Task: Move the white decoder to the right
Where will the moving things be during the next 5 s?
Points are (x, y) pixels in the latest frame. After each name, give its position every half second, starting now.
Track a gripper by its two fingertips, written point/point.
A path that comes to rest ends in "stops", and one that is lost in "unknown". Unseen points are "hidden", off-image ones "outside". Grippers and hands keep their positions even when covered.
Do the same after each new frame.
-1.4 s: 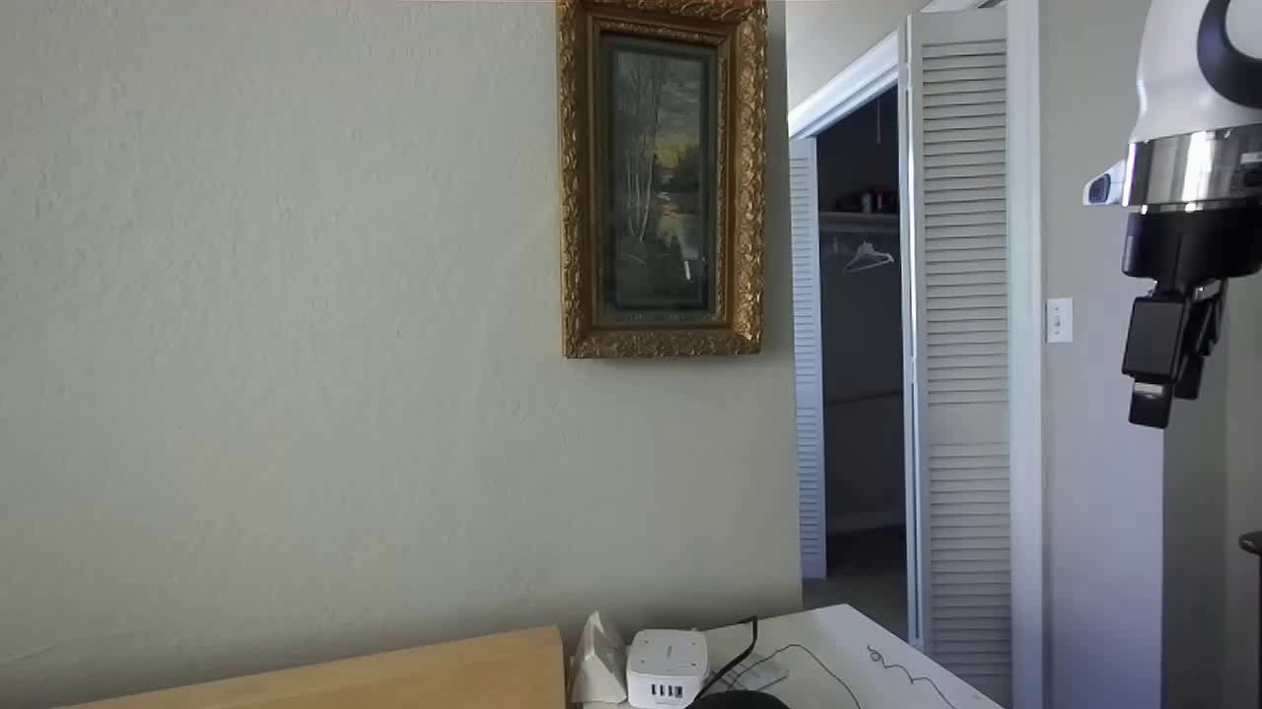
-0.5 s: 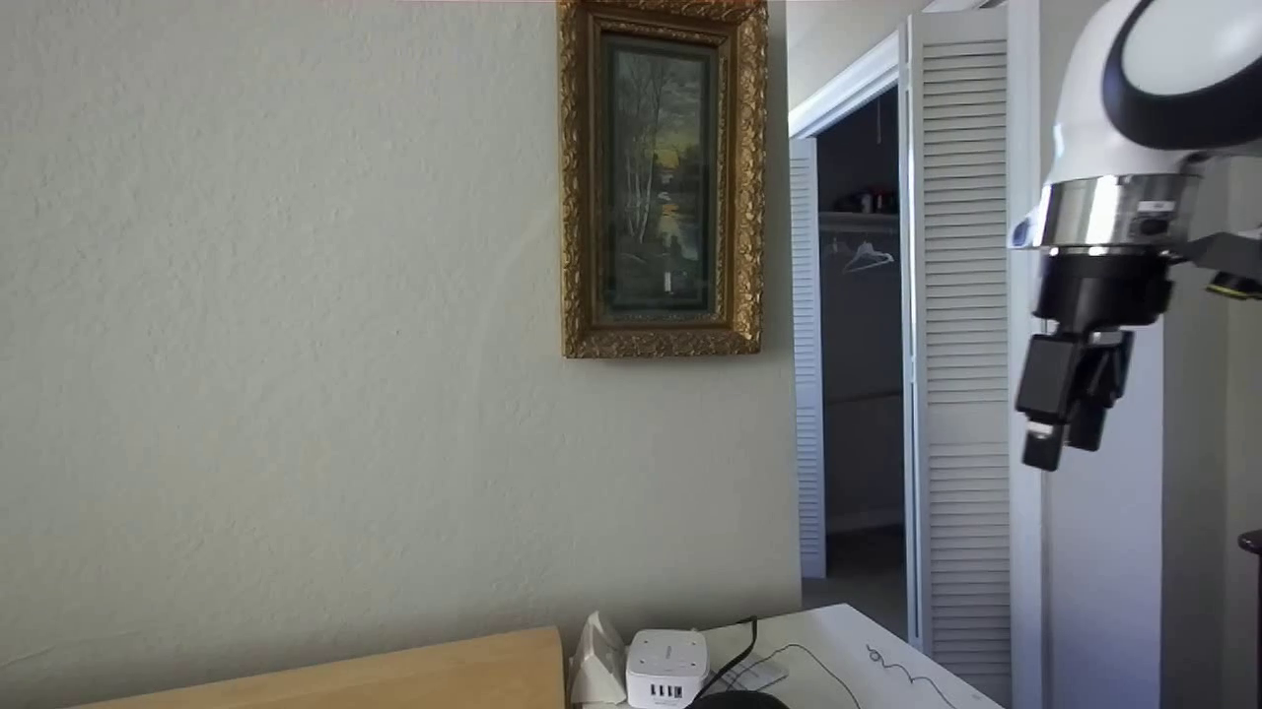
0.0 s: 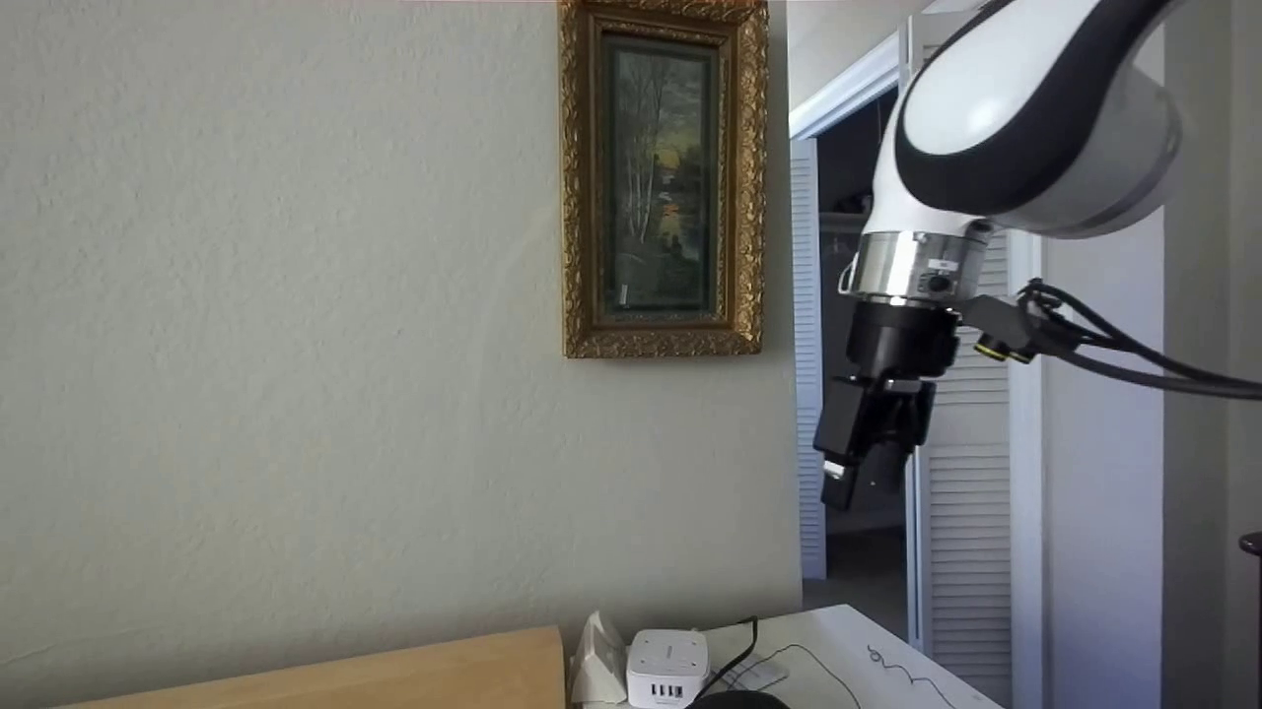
gripper: (884, 490)/(836, 505) (790, 513)/(738, 529) (784, 525)/(726, 540) (782, 528)/(725, 545) (761, 568)/(700, 583) (743, 612)/(677, 624) (722, 628)/(659, 638) (725, 632)/(663, 643) (721, 649)/(659, 662) (713, 656)/(652, 669) (702, 659)/(643, 674)

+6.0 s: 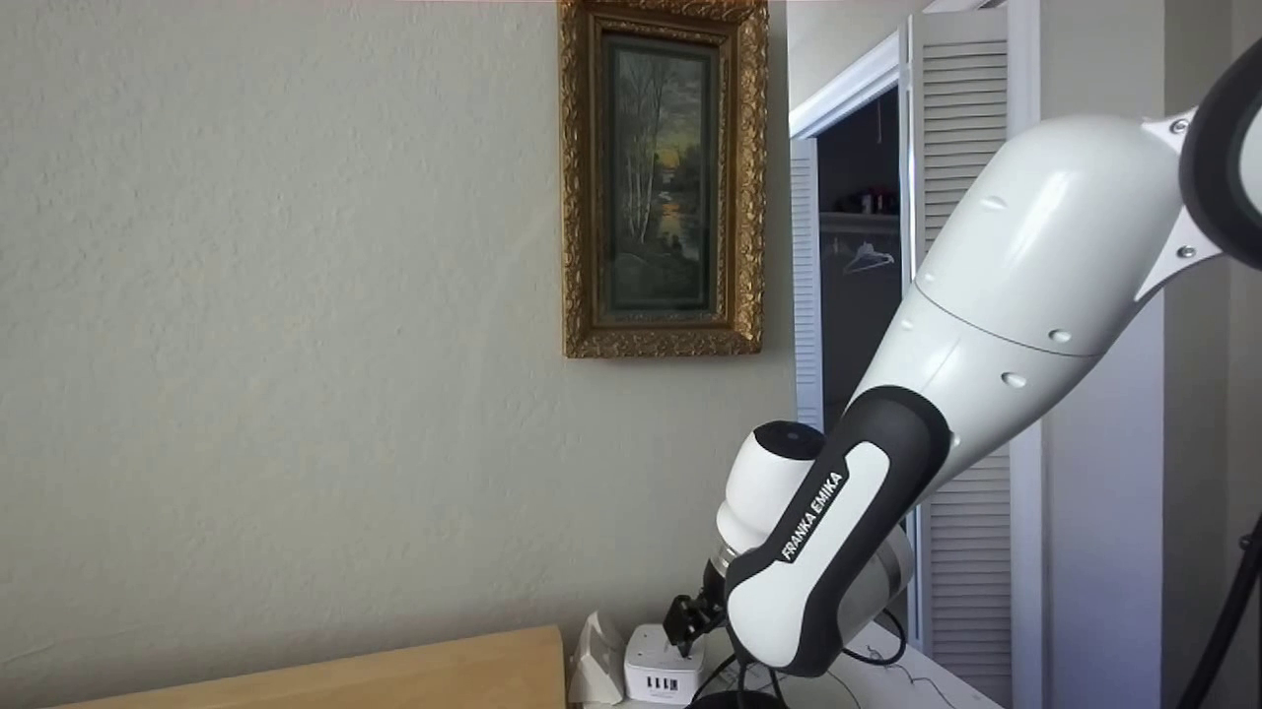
white decoder box: (663, 664) (665, 664) (665, 664) (665, 664) (665, 664) (665, 664) (665, 664) (665, 664) (667, 663) (684, 659) (716, 655)
gripper: (740, 631)/(683, 650) (685, 606)/(621, 619) (678, 598)/(613, 609) (705, 609)/(642, 618) (701, 634)/(639, 640) (692, 634)/(631, 645) (688, 634)/(630, 650) (695, 633)/(640, 654) (696, 634)/(641, 654) (713, 629)/(660, 647) (747, 619)/(695, 636)

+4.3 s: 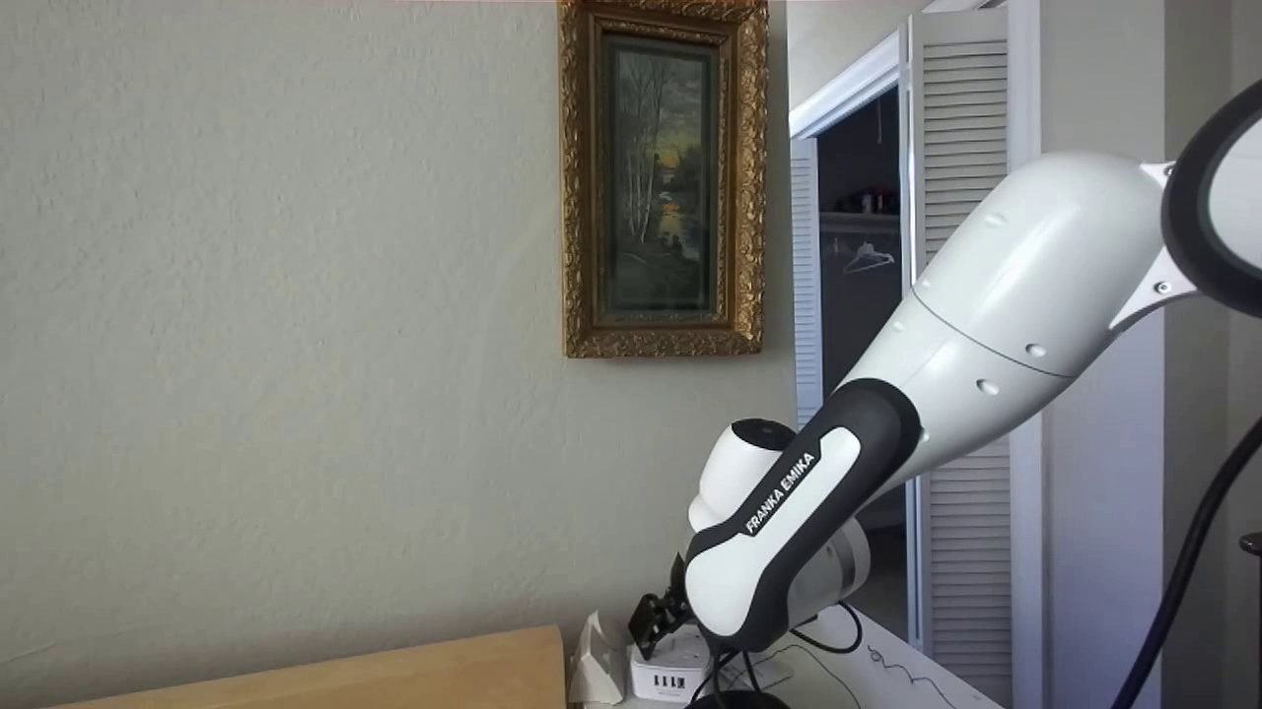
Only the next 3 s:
white decoder box: (668, 662) (701, 657) (733, 652) (764, 647) (785, 644) stops
gripper: (701, 633)/(646, 652) (734, 622)/(681, 639) (761, 620)/(708, 637) (799, 623)/(745, 640) (828, 622)/(773, 638) (818, 611)/(763, 627) (790, 560)/(728, 571)

